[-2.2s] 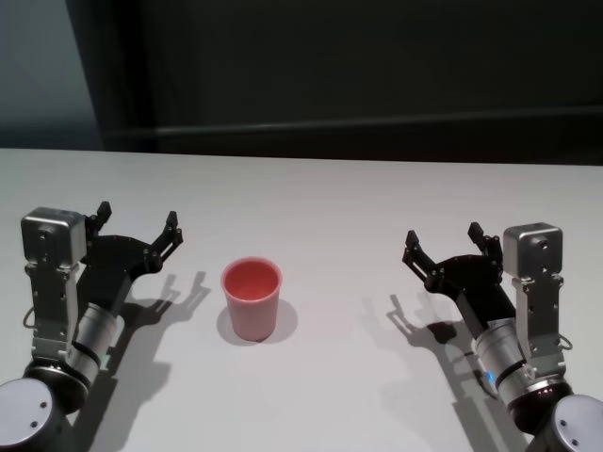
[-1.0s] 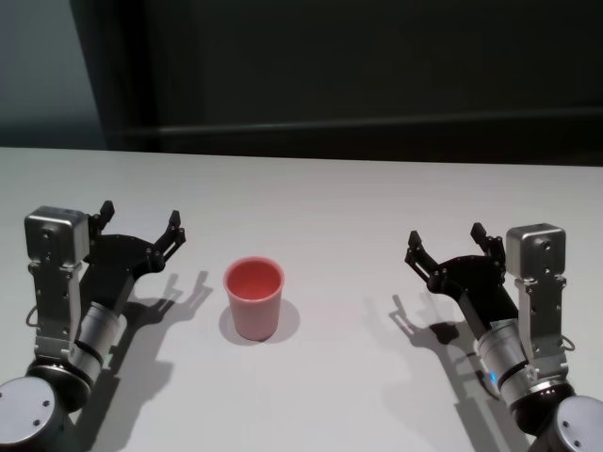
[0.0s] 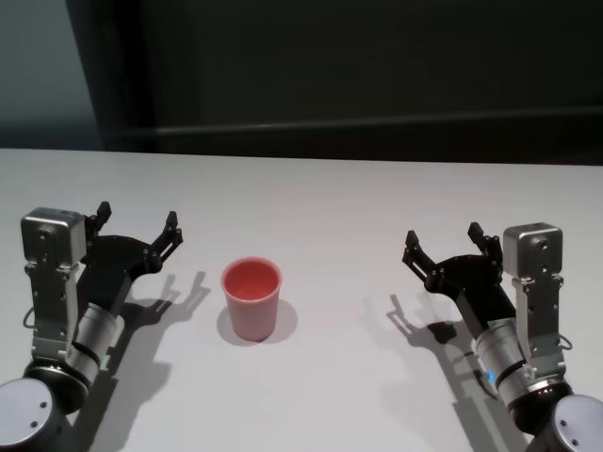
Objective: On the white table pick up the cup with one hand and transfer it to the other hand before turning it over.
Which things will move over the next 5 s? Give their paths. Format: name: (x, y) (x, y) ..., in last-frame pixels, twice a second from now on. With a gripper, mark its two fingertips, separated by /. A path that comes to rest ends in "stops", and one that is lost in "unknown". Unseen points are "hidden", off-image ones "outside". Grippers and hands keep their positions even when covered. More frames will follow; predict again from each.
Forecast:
robot's left gripper: (110, 207)/(172, 216) (110, 207)/(172, 216) (110, 207)/(172, 216) (110, 207)/(172, 216) (110, 207)/(172, 216) (110, 207)/(172, 216) (111, 206)/(172, 216) (107, 200)/(168, 215) (111, 185)/(168, 217) (133, 178)/(179, 227) (149, 178)/(181, 238)

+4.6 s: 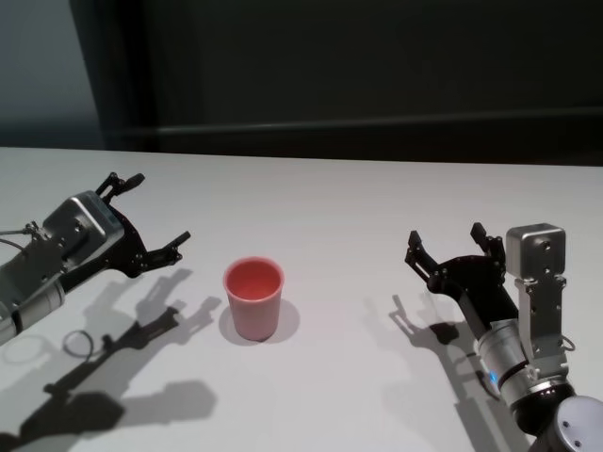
robot's left gripper: (137, 177)/(180, 229) (153, 180)/(181, 242) (170, 207)/(177, 273) (195, 234)/(185, 299) (223, 247)/(203, 310) (240, 255)/(213, 316) (251, 268)/(219, 326) (259, 281)/(224, 337) (262, 290)/(227, 344) (260, 297)/(231, 341) (255, 307)/(237, 333)

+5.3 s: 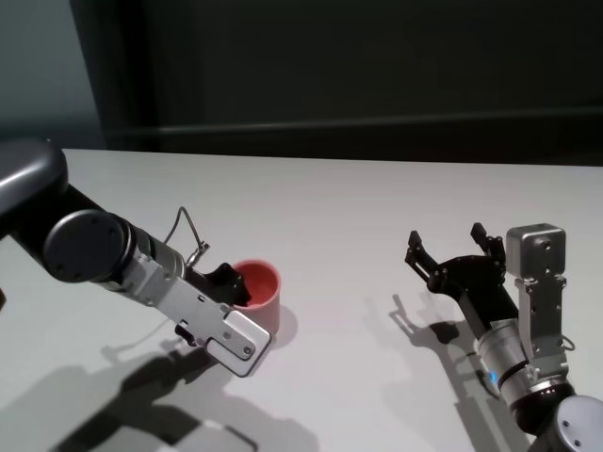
pink plastic cup: (252, 299) (252, 301) (267, 269) (279, 233) (290, 191) (302, 159) (320, 141) (339, 133) (349, 129) stops
robot's left gripper: (251, 313)/(241, 328) (252, 315)/(247, 322) (266, 294)/(264, 298) (282, 259)/(282, 264) (297, 217)/(297, 222) (310, 184)/(311, 188) (330, 164)/(331, 168) (351, 154)/(352, 158) (361, 151)/(362, 155) stops

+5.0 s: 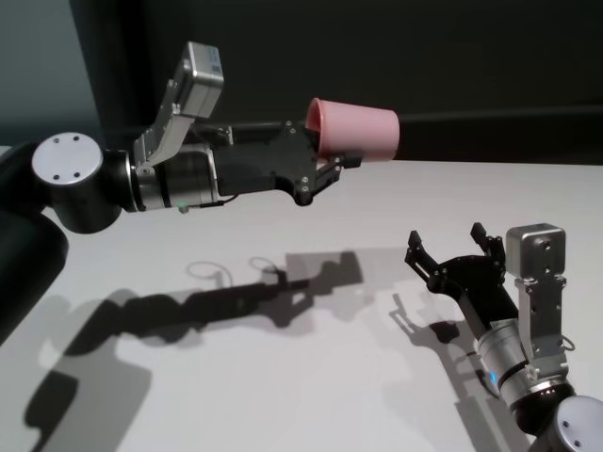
robot's right gripper: (414, 232)/(473, 226) (415, 231)/(473, 225) (422, 217)/(482, 213) (431, 192)/(490, 191) (452, 166)/(496, 176) (476, 151)/(495, 172) (482, 143)/(481, 169) (474, 140)/(461, 167) (459, 134)/(442, 162) (440, 126)/(424, 154) (425, 119)/(409, 147)

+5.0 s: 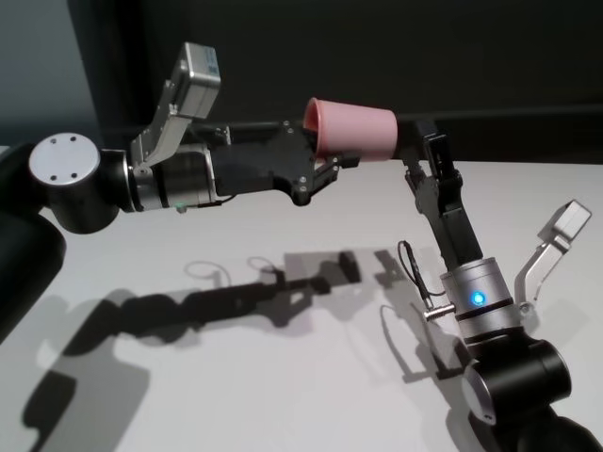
robot's right gripper: (425, 119)/(409, 147) (418, 115)/(401, 143) (414, 113)/(396, 141) (407, 113)/(389, 140) (398, 113)/(380, 140) (386, 112)/(369, 138) (378, 112)/(362, 138) (371, 112)/(356, 138) (372, 113)/(356, 138) (376, 111)/(359, 137) (379, 109)/(362, 135)

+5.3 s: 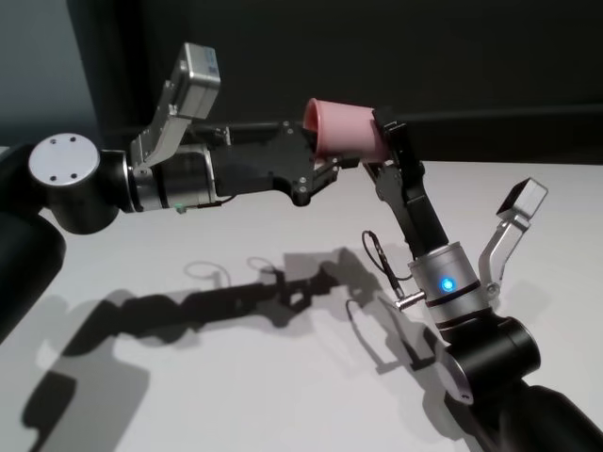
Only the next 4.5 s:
robot's left gripper: (361, 153)/(362, 157) (361, 153)/(362, 157) (361, 153)/(362, 157) (361, 153)/(362, 157) (362, 149)/(365, 160) (359, 142)/(367, 170) (333, 138)/(349, 186) (287, 137)/(312, 190) (226, 137)/(266, 180) (156, 143)/(210, 170)

